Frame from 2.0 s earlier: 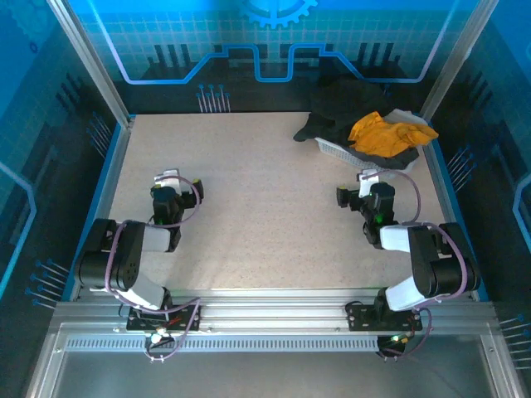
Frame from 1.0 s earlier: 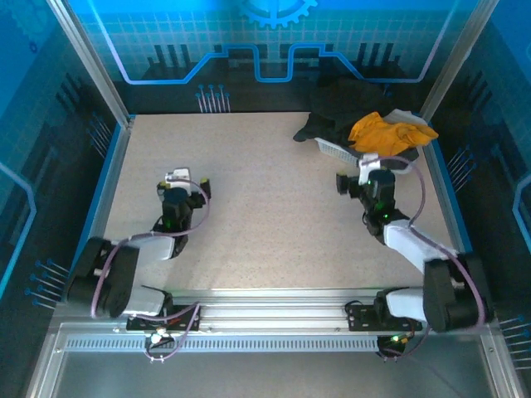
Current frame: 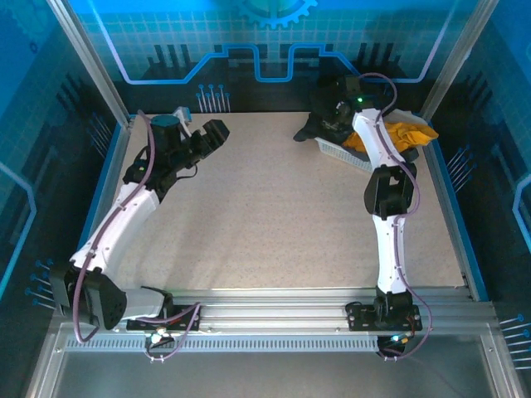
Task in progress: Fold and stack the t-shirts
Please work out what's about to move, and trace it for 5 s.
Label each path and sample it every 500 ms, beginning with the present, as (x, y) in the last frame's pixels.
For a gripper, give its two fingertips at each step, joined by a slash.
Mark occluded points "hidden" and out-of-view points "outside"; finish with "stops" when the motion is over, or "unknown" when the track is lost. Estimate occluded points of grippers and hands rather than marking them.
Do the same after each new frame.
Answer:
black t-shirt: (341, 111) (344, 97) (336, 98) (232, 149) (285, 193) (285, 193) (285, 193) (285, 193) (285, 193) (285, 191) (283, 165)
white plastic basket: (368, 134) (368, 134) (368, 134) (368, 134) (368, 134) (368, 134) (381, 131) (395, 130) stops
orange t-shirt: (387, 136) (383, 135) (382, 135) (382, 135) (382, 135) (382, 135) (396, 133) (412, 133) stops
gray t-shirt: (382, 150) (381, 149) (381, 149) (381, 149) (381, 149) (381, 149) (392, 148) (408, 148) stops
robot's left gripper: (207, 144)/(225, 129) (207, 151)/(224, 136) (203, 149)/(221, 134) (169, 160)/(190, 141) (179, 198)/(197, 181) (212, 211)/(224, 195) (214, 201)/(225, 185) (216, 206)/(227, 192) (231, 199)/(236, 193) (230, 186)/(230, 186) (201, 147)/(201, 146)
robot's right gripper: (326, 124)/(331, 126) (352, 56)/(354, 56) (325, 19)/(327, 19) (242, 82)/(243, 82) (319, 197)/(333, 201) (313, 178)/(327, 180) (315, 146)/(325, 150) (332, 141)/(343, 147) (326, 168)/(344, 176) (327, 185)/(328, 185) (346, 130)/(347, 130)

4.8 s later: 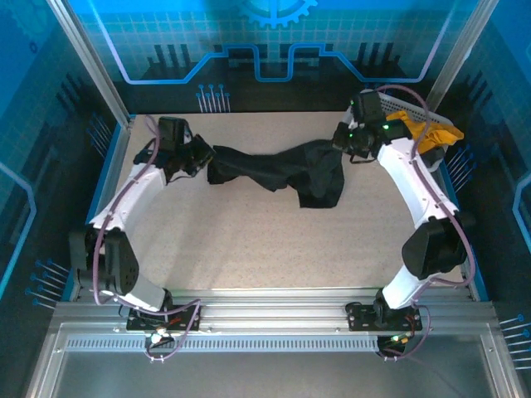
black t-shirt: (287, 169) (278, 158) (262, 110) (262, 132) (267, 168) (267, 171) (267, 171) (264, 171) (248, 177) (246, 179) (250, 180)
robot's left gripper: (212, 155)/(212, 154) (184, 136)/(184, 136) (176, 73)/(176, 73) (158, 111)/(158, 111) (192, 170)/(200, 160) (202, 214)/(212, 203) (196, 180)/(203, 172) (204, 180)/(204, 180) (164, 165)/(165, 165) (168, 174)/(168, 174) (168, 175)/(168, 175)
robot's right gripper: (339, 143)/(339, 144) (354, 116)/(355, 117) (339, 62)/(339, 62) (348, 113)/(349, 113) (332, 167)/(343, 172) (336, 194)/(351, 200) (333, 205)/(348, 212) (339, 204)/(353, 212) (338, 206)/(351, 214) (322, 208)/(327, 211) (348, 178)/(348, 178)

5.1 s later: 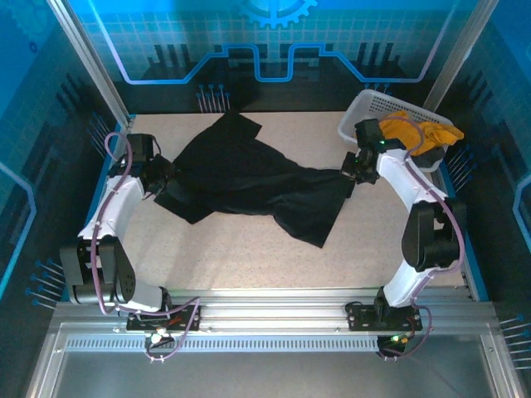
black t-shirt: (251, 181) (257, 179) (258, 179) (260, 181) (260, 180) (260, 180) (260, 180) (276, 144) (248, 129) (229, 171) (234, 170)
robot's left gripper: (168, 175)/(168, 175) (171, 176)/(171, 176) (174, 179)/(174, 178) (175, 179)/(175, 178) (175, 179)/(175, 179) (176, 179)/(176, 179) (178, 178)/(178, 178) (170, 130)/(170, 129) (94, 85)/(94, 85) (105, 66)/(105, 66) (107, 32)/(107, 32)
robot's right gripper: (350, 175)/(351, 176) (344, 179)/(363, 185) (343, 224)/(360, 232) (344, 231)/(350, 234) (336, 212)/(351, 220) (339, 219)/(354, 226) (345, 222)/(345, 222) (343, 128)/(344, 129) (393, 81)/(394, 81) (373, 70)/(373, 70) (344, 28)/(344, 28)

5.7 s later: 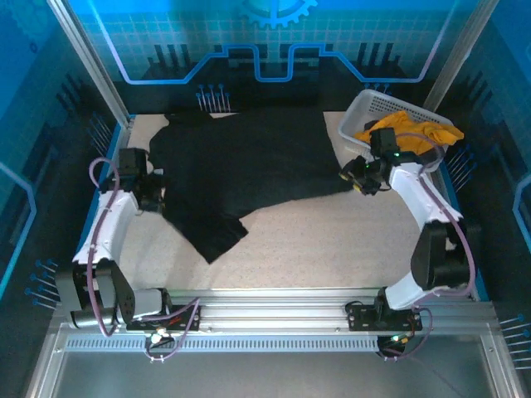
black t-shirt: (240, 167) (240, 176) (240, 184) (240, 188) (239, 190) (239, 190) (239, 191) (239, 192) (240, 191) (239, 185) (238, 172)
robot's left gripper: (162, 202)/(166, 184) (173, 214)/(178, 202) (180, 228)/(183, 219) (174, 235)/(179, 220) (181, 273)/(190, 259) (198, 282)/(204, 274) (193, 274)/(193, 273) (190, 276)/(190, 276) (203, 244)/(203, 244) (192, 234)/(192, 234) (135, 128)/(135, 128)
robot's right gripper: (344, 175)/(354, 184) (326, 187)/(333, 190) (322, 198)/(330, 201) (325, 213)/(336, 217) (332, 204)/(347, 211) (338, 214)/(353, 222) (349, 224)/(363, 233) (347, 232)/(358, 240) (350, 231)/(352, 232) (348, 211)/(348, 212) (364, 122)/(364, 122)

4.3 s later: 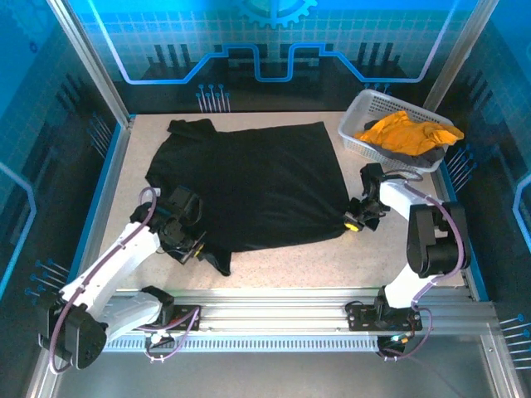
black t-shirt: (240, 190) (238, 177) (237, 165) (236, 153) (218, 173) (216, 177) (225, 180) (236, 183) stops
robot's left gripper: (197, 250)/(198, 249) (165, 165)/(165, 165) (77, 97)/(77, 96) (133, 25)/(133, 25) (162, 119)/(173, 99) (163, 212)/(173, 198) (195, 226)/(207, 213) (181, 240)/(194, 223) (174, 284)/(184, 268) (174, 269)/(174, 268) (173, 272)/(173, 271)
robot's right gripper: (350, 226)/(350, 226) (351, 151)/(351, 151) (387, 105)/(387, 105) (350, 49)/(350, 49) (322, 108)/(334, 117) (298, 180)/(310, 186) (317, 196)/(328, 202) (324, 184)/(340, 192) (326, 202)/(343, 210) (340, 212)/(354, 221) (341, 218)/(351, 226)

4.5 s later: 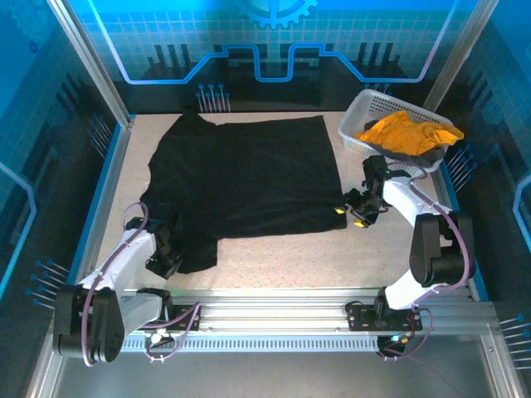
black t-shirt: (236, 185) (236, 187) (237, 188) (239, 186) (242, 178) (244, 172) (244, 169) (244, 168) (244, 168) (244, 169) (246, 179)
robot's left gripper: (174, 269)/(174, 269) (173, 272)/(173, 271) (175, 272)/(175, 271) (177, 268)/(177, 267) (182, 198)/(182, 198) (176, 173)/(176, 173) (164, 168)/(164, 168) (165, 167)/(166, 166) (156, 171)/(168, 158) (167, 208)/(169, 204) (167, 228)/(170, 224)
robot's right gripper: (340, 212)/(354, 221) (341, 218)/(352, 226) (340, 228)/(346, 232) (349, 227)/(349, 227) (343, 198)/(343, 199) (337, 180)/(337, 180) (337, 173)/(337, 173) (336, 170)/(336, 170) (333, 169)/(345, 176) (325, 187)/(332, 190) (334, 209)/(342, 212)

